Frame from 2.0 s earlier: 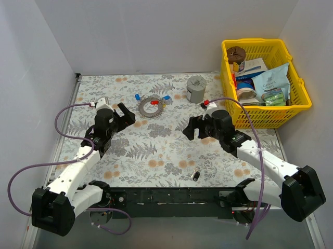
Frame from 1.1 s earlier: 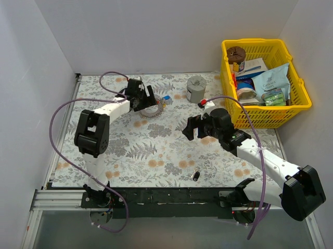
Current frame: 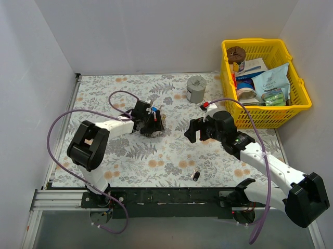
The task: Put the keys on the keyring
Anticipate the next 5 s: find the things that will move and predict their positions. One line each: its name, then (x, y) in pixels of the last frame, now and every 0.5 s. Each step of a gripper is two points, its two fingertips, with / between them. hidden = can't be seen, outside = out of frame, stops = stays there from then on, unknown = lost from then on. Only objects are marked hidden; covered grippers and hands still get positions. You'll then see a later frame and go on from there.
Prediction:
metal keyring disc with coloured key tags: (153, 127) (152, 128) (152, 128) (152, 128) (152, 128) (160, 136) (162, 140) stops
robot's left gripper: (152, 131)/(163, 129) (151, 113)/(165, 110) (131, 119)/(145, 114) (132, 131)/(145, 128) (138, 131)/(144, 130) (147, 137)/(152, 137) (140, 143)/(157, 143) (143, 136)/(162, 134) (149, 131)/(166, 128) (153, 132)/(169, 129) (157, 134)/(174, 133)
robot's right gripper: (185, 134)/(198, 128) (181, 138)/(194, 132) (177, 141)/(189, 135) (176, 142)/(188, 136) (176, 142)/(189, 136) (176, 143)/(188, 136) (177, 142)/(190, 136) (176, 138)/(189, 132) (187, 132)/(202, 125) (186, 133)/(202, 129) (184, 133)/(196, 131)

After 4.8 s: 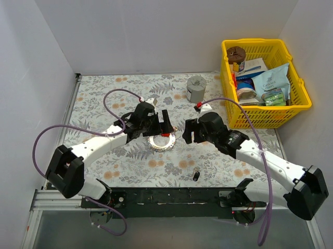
metal keyring disc with coloured key tags: (161, 140) (161, 140) (161, 140) (165, 149) (172, 166) (173, 165) (174, 165) (175, 164) (177, 161) (178, 158) (177, 157)
robot's left gripper: (157, 132)/(173, 130) (153, 137)/(171, 135) (147, 135)/(164, 133) (146, 135)/(163, 133) (144, 135)/(162, 133) (145, 149)/(156, 148) (161, 163)/(162, 163) (160, 176)/(161, 176) (163, 168)/(164, 168) (161, 153)/(162, 153) (163, 139)/(164, 139)
robot's right gripper: (183, 135)/(196, 132) (181, 137)/(190, 135) (174, 138)/(180, 138) (173, 141)/(173, 141) (170, 150)/(170, 150) (172, 143)/(175, 142) (178, 151)/(178, 151) (180, 152)/(180, 152) (187, 152)/(187, 152) (189, 152)/(189, 152) (180, 157)/(180, 157)

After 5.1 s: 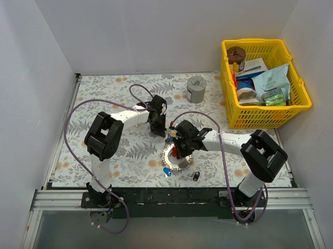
metal keyring disc with coloured key tags: (177, 157) (176, 157) (176, 157) (176, 157) (172, 155) (174, 148) (177, 147) (179, 146) (178, 148) stops
robot's left gripper: (163, 136)/(164, 136) (153, 131)/(154, 131) (153, 166)/(158, 164) (158, 168)/(164, 166) (160, 157)/(167, 154) (161, 141)/(169, 139) (150, 135)/(161, 134) (148, 158)/(158, 155) (154, 155)/(164, 151) (160, 146)/(169, 142) (156, 139)/(166, 137)
robot's right gripper: (177, 157)/(177, 157) (169, 144)/(169, 144) (188, 138)/(188, 138) (193, 150)/(193, 150) (185, 159)/(185, 159) (176, 166)/(176, 166) (182, 149)/(182, 149) (195, 144)/(195, 144) (193, 147)/(193, 147) (186, 157)/(186, 157) (186, 149)/(186, 149)

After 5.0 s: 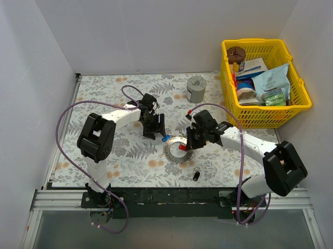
metal keyring disc with coloured key tags: (178, 150) (179, 150) (179, 150) (178, 149) (174, 148) (174, 145) (174, 146) (175, 145) (176, 142) stops
robot's left gripper: (155, 139)/(165, 137) (149, 156)/(159, 153) (155, 155)/(164, 151) (161, 148)/(169, 144) (165, 139)/(173, 135) (162, 126)/(172, 124) (149, 145)/(159, 143) (155, 150)/(164, 146) (161, 143)/(170, 139) (161, 140)/(170, 137) (155, 141)/(165, 138)
robot's right gripper: (186, 149)/(186, 149) (197, 145)/(197, 145) (198, 153)/(198, 153) (192, 156)/(192, 156) (182, 161)/(182, 161) (178, 157)/(178, 157) (186, 147)/(186, 147) (191, 150)/(191, 150) (189, 153)/(189, 153) (189, 153)/(189, 153) (179, 149)/(183, 147)

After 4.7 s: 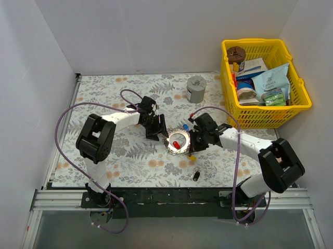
metal keyring disc with coloured key tags: (177, 142) (177, 142) (177, 142) (177, 142) (177, 142) (177, 142) (178, 142) (178, 141) (177, 142) (167, 151) (170, 166)
robot's left gripper: (159, 140)/(168, 137) (152, 141)/(162, 137) (141, 139)/(150, 135) (141, 142)/(150, 137) (141, 143)/(150, 138) (141, 143)/(150, 139) (140, 144)/(149, 139) (139, 140)/(149, 136) (141, 133)/(150, 129) (145, 119)/(153, 118) (148, 115)/(155, 116)
robot's right gripper: (190, 152)/(190, 152) (172, 150)/(178, 147) (167, 157)/(176, 151) (169, 157)/(172, 154) (171, 155)/(173, 154) (172, 154)/(174, 152) (172, 153)/(172, 153) (174, 150)/(174, 150) (173, 148)/(173, 148) (171, 138)/(171, 138) (170, 136)/(170, 136)

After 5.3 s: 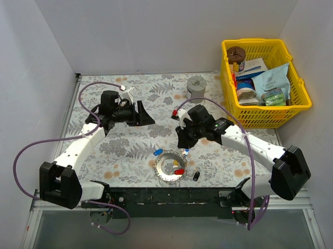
metal keyring disc with coloured key tags: (170, 166) (170, 166) (170, 166) (167, 157) (166, 153) (166, 153) stops
robot's left gripper: (148, 122)/(155, 122) (164, 162)/(165, 162) (167, 160)/(168, 160) (167, 150)/(168, 150) (165, 146)/(166, 146) (164, 139)/(171, 138) (162, 141)/(170, 140) stops
robot's right gripper: (178, 147)/(179, 145) (182, 156)/(186, 154) (183, 159)/(187, 156) (182, 161)/(190, 156) (181, 160)/(189, 155) (178, 159)/(183, 156) (177, 162)/(182, 161) (177, 160)/(177, 160) (176, 158)/(183, 156) (178, 160)/(181, 159) (181, 159)/(184, 159)

